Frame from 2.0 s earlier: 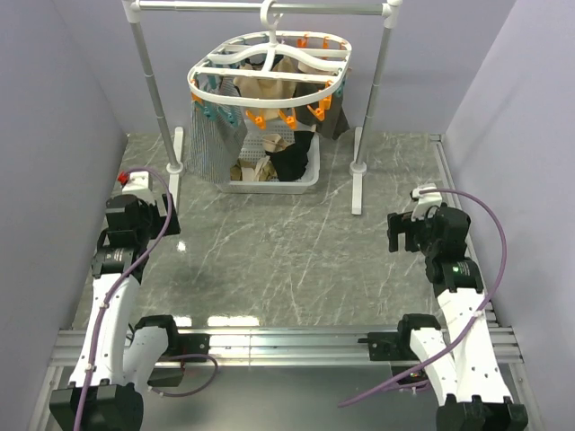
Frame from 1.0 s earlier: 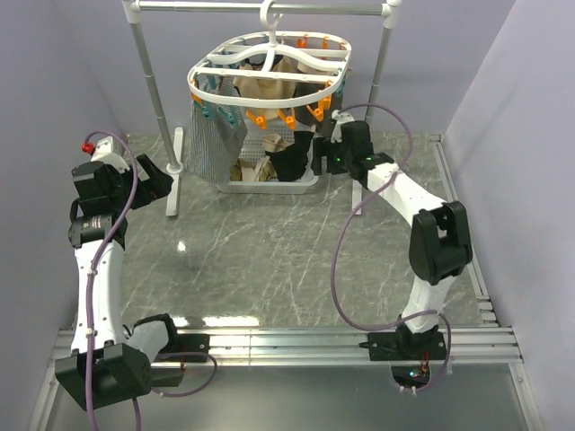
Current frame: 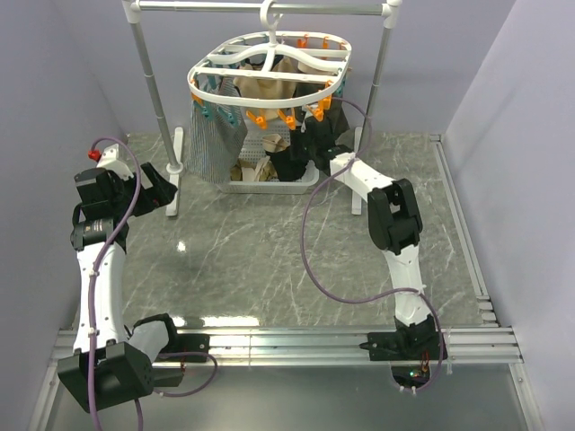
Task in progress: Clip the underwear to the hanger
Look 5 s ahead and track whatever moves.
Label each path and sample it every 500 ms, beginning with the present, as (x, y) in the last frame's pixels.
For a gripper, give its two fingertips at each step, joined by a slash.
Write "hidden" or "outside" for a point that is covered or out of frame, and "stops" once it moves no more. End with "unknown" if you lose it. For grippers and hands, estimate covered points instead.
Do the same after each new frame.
black underwear with beige waistband: (288, 156) (288, 158) (311, 162) (317, 171) (316, 182) (299, 216) (294, 230) (308, 244) (313, 251) (314, 251) (312, 246)
robot's left gripper: (147, 198)/(175, 188) (146, 195)/(174, 185) (143, 188)/(171, 179) (144, 184)/(172, 175) (145, 179)/(172, 170) (146, 172)/(173, 164) (160, 194)/(188, 203) (216, 234)/(228, 254) (245, 223)/(259, 236) (255, 218)/(270, 226) (265, 229)/(270, 231)
robot's right gripper: (291, 150)/(306, 149) (299, 149)/(299, 149) (318, 139)/(318, 139) (324, 158)/(324, 158) (314, 154)/(314, 154) (300, 162)/(300, 162) (307, 205)/(307, 205) (343, 240)/(343, 240) (348, 269)/(361, 263) (352, 244)/(368, 245) (345, 244)/(346, 245)

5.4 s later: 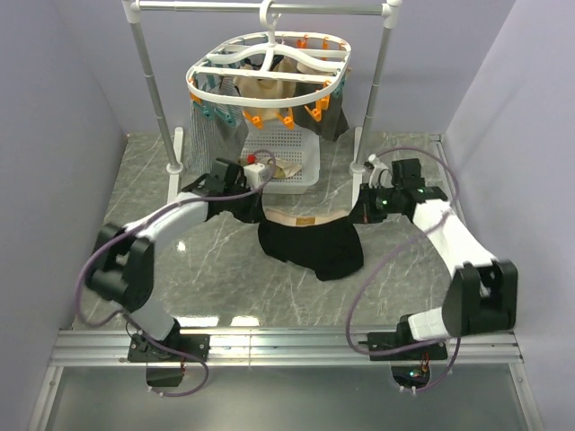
black underwear with beige waistband: (311, 242) (304, 251) (297, 268) (293, 275) (286, 270) (282, 267) stops
robot's left gripper: (265, 220)/(265, 220) (245, 225)/(245, 225) (238, 223)/(250, 232) (238, 238)/(249, 246) (243, 245)/(253, 248) (220, 234)/(234, 236) (207, 201)/(229, 213) (169, 140)/(203, 142) (178, 122)/(205, 115) (185, 118)/(208, 110) (187, 110)/(209, 101)
robot's right gripper: (347, 220)/(347, 220) (352, 230)/(352, 230) (336, 234)/(350, 224) (335, 249)/(345, 240) (329, 263)/(340, 256) (311, 249)/(322, 244) (312, 209)/(326, 199) (317, 186)/(339, 169) (329, 176)/(359, 158) (329, 183)/(359, 166) (330, 186)/(359, 170)

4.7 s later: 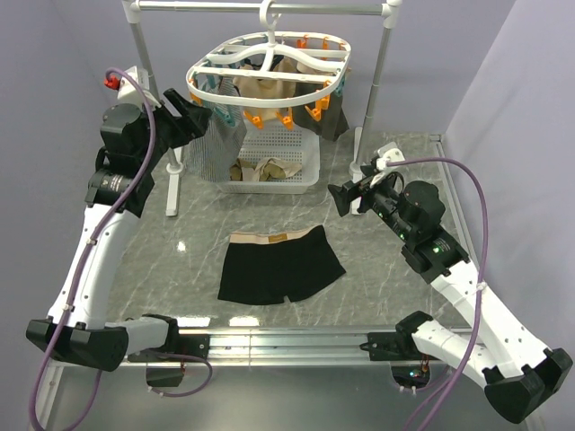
robot's left gripper: (186, 119)/(209, 110) (189, 108)/(209, 100) (191, 103)/(209, 95) (191, 100)/(209, 95) (189, 99)/(210, 93) (189, 101)/(210, 96) (184, 105)/(208, 100) (178, 116)/(202, 111) (192, 111)/(214, 107) (198, 100)/(219, 98) (207, 99)/(210, 98)

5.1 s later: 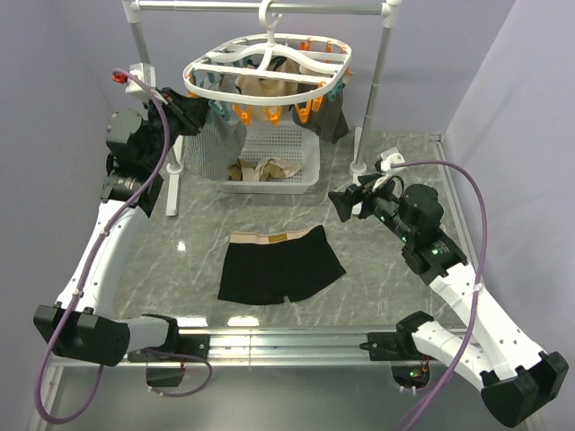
robot's left gripper: (207, 98)/(211, 97) (209, 99)/(213, 98) (224, 110)/(228, 109) (223, 111)/(228, 110) (225, 113)/(230, 112) (228, 114)/(232, 113) (228, 115)/(232, 114) (217, 119)/(230, 116) (217, 119)/(228, 115) (224, 118)/(232, 114) (226, 117)/(232, 115)
robot's right gripper: (330, 191)/(357, 177) (302, 193)/(314, 185) (246, 165)/(256, 157) (231, 153)/(241, 145) (224, 140)/(235, 131) (221, 137)/(233, 128) (225, 130)/(228, 128) stops

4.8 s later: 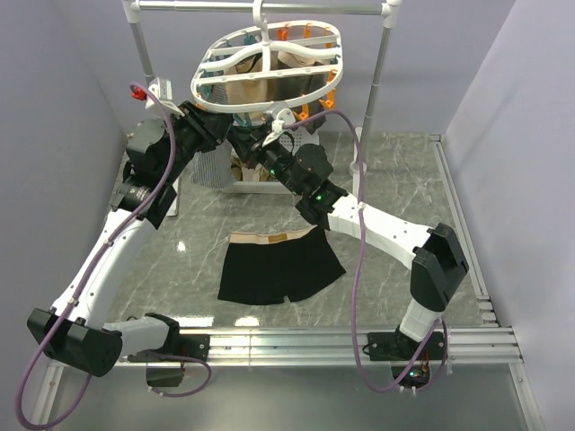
black underwear with beige waistband: (280, 266) (280, 266) (280, 266) (280, 266) (280, 266) (280, 266) (280, 263) (279, 236) (273, 222) (270, 210) (274, 201)
robot's right gripper: (225, 130)/(228, 128) (225, 131)/(228, 128) (237, 173)/(251, 158) (251, 225)/(260, 209) (249, 237)/(260, 222) (252, 250)/(262, 234) (260, 246)/(260, 246) (261, 210)/(261, 210) (263, 191)/(263, 191) (261, 173)/(261, 173) (260, 167)/(260, 167)

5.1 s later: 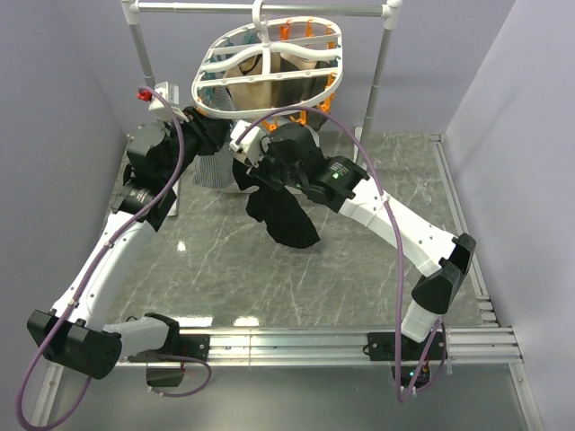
black underwear with beige waistband: (275, 199) (274, 196) (271, 199) (272, 199) (270, 201) (273, 196) (272, 192) (272, 191) (271, 189) (271, 183) (270, 181)
robot's left gripper: (225, 121)/(231, 121) (229, 123)/(235, 123) (229, 123)/(235, 123) (230, 124)/(236, 124) (232, 125)/(238, 125) (233, 130)/(240, 130) (235, 130)/(241, 131) (234, 129)/(240, 129) (232, 125)/(239, 125) (230, 122)/(239, 122) (226, 120)/(241, 120)
robot's right gripper: (261, 167)/(261, 167) (259, 161)/(259, 161) (258, 164)/(258, 164) (258, 166)/(258, 166) (257, 164)/(257, 164) (258, 160)/(258, 160) (257, 152)/(257, 152) (256, 151)/(256, 151) (256, 147)/(256, 147) (254, 140)/(254, 140) (254, 138)/(254, 138)

